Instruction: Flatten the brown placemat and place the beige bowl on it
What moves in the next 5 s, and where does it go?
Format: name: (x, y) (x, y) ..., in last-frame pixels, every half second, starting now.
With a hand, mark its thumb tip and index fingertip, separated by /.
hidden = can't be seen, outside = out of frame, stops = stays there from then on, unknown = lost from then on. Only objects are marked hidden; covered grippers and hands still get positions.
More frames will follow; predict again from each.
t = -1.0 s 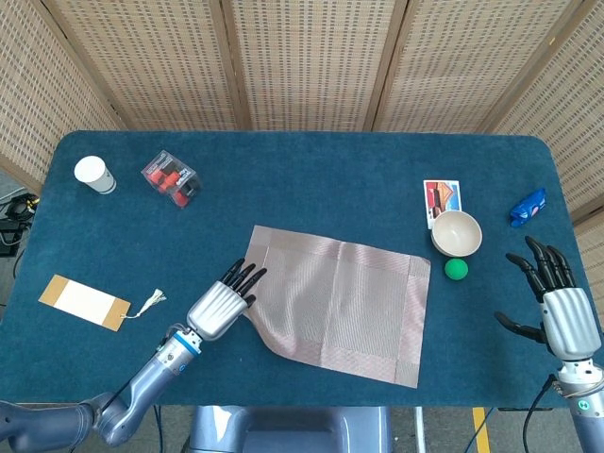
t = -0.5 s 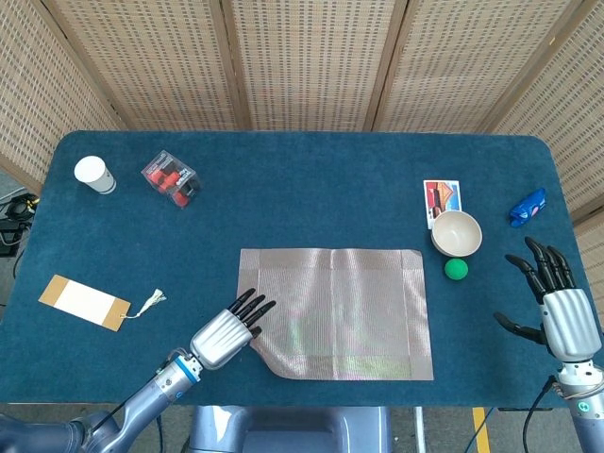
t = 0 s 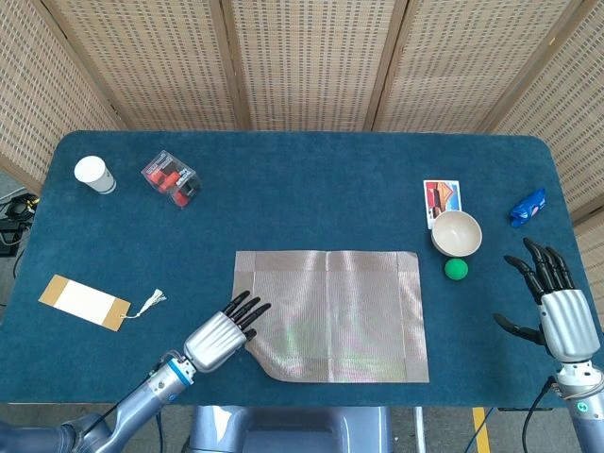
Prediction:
beige bowl: (457, 233) (457, 233) (457, 233) (457, 233) (456, 233) (455, 234) (456, 234) (457, 233) (457, 231) (454, 224) (439, 228)
left robot hand: (255, 332)/(270, 305) (229, 350)/(263, 309) (189, 336)/(207, 288) (153, 320)/(159, 268) (149, 313)/(153, 260) (148, 311)/(151, 257) (149, 311)/(153, 257) (150, 311)/(153, 257) (151, 311)/(154, 257) stops
right robot hand: (494, 315)/(504, 257) (493, 316)/(502, 259) (487, 311)/(493, 254) (475, 290)/(478, 236) (458, 258)/(458, 217) (449, 257)/(448, 219) (447, 259)/(443, 221) (448, 255)/(450, 223) (453, 254)/(452, 232) (455, 250)/(452, 238) (442, 258)/(441, 247)

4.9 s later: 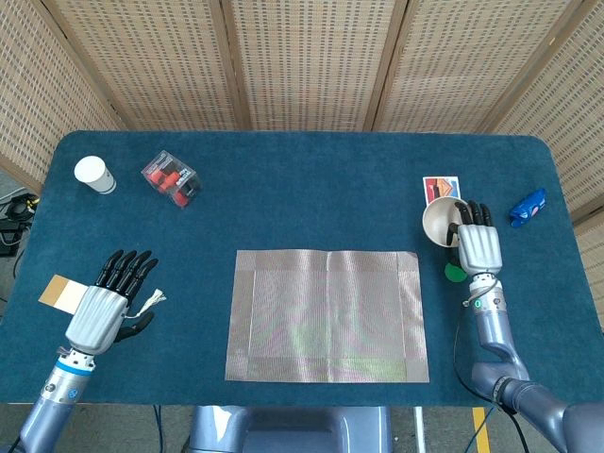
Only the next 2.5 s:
beige bowl: (447, 222) (404, 253) (356, 295) (340, 316) (344, 322) (344, 322)
left robot hand: (153, 313)/(157, 260) (154, 316)/(160, 264) (155, 316)/(161, 263) (154, 315)/(160, 263) (150, 311)/(154, 259) (142, 310)/(143, 257)
right robot hand: (449, 252)/(449, 241) (413, 282)/(410, 272) (374, 319)/(370, 310) (360, 337)/(355, 329) (388, 329)/(372, 297) (444, 307)/(435, 253)

